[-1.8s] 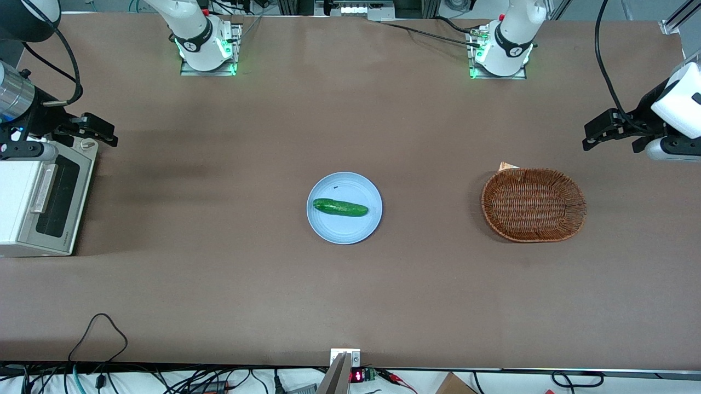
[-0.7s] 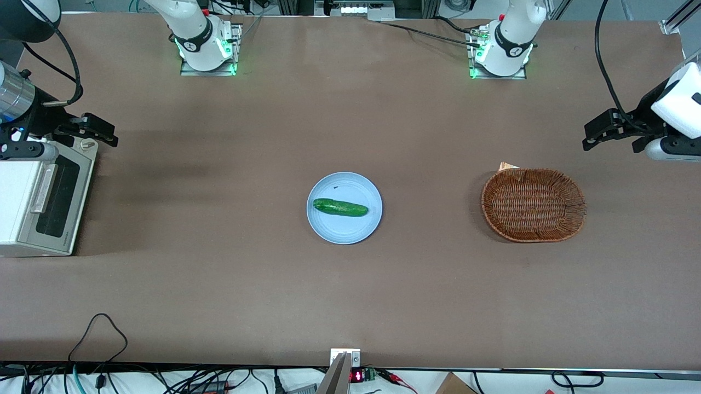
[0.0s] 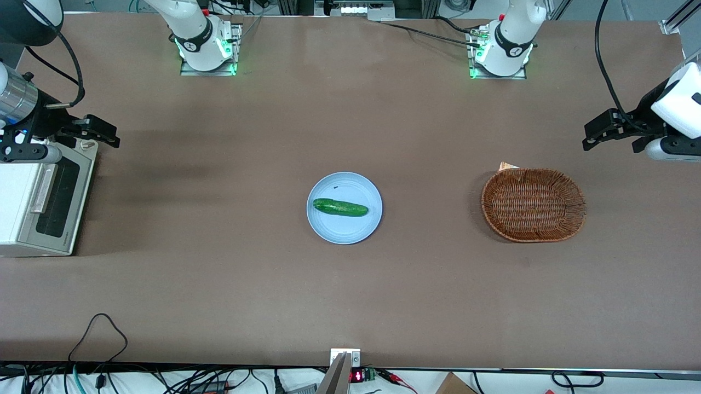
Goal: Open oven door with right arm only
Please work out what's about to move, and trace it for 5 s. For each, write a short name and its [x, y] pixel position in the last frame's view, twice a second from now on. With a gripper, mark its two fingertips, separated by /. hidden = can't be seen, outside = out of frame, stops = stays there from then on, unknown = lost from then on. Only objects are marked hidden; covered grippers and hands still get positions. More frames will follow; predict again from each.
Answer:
left gripper: [118, 147]/[119, 139] [118, 147]/[119, 139] [117, 148]/[119, 140] [106, 149]/[108, 141] [99, 145]/[101, 138] [87, 149]/[89, 142] [65, 170]/[67, 163] [45, 181]/[47, 175] [39, 188]/[41, 181] stops

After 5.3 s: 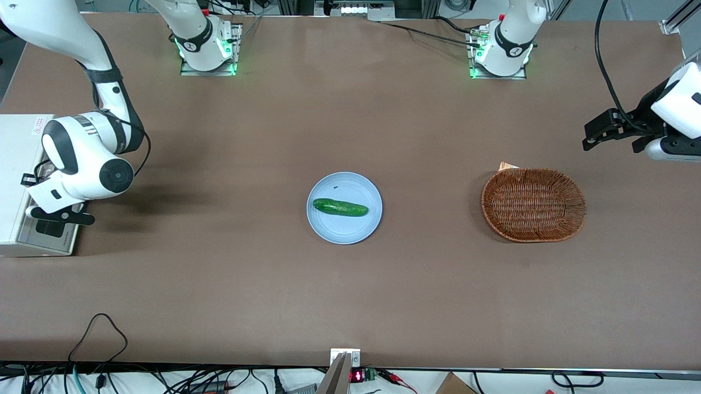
toaster oven door: [56, 197] [58, 197] [64, 197] [79, 199] [87, 200] [93, 202] [99, 203] [102, 204] stops
left gripper: [42, 190]/[44, 184] [46, 190]/[48, 184] [57, 189]/[59, 183] [83, 191]/[86, 185] [99, 193]/[101, 188] [111, 195]/[112, 190] [122, 198]/[123, 192] [129, 199]/[130, 193] [135, 200]/[136, 194] [143, 200]/[144, 194] [168, 191]/[170, 183]

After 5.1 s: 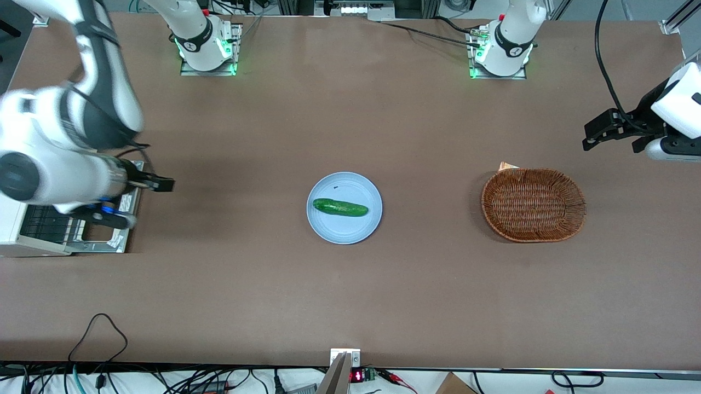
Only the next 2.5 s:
left gripper: [172, 189]/[174, 182] [139, 166]/[141, 158] [127, 147]/[130, 139] [132, 142]/[134, 134] [133, 146]/[135, 138] [133, 148]/[135, 140]

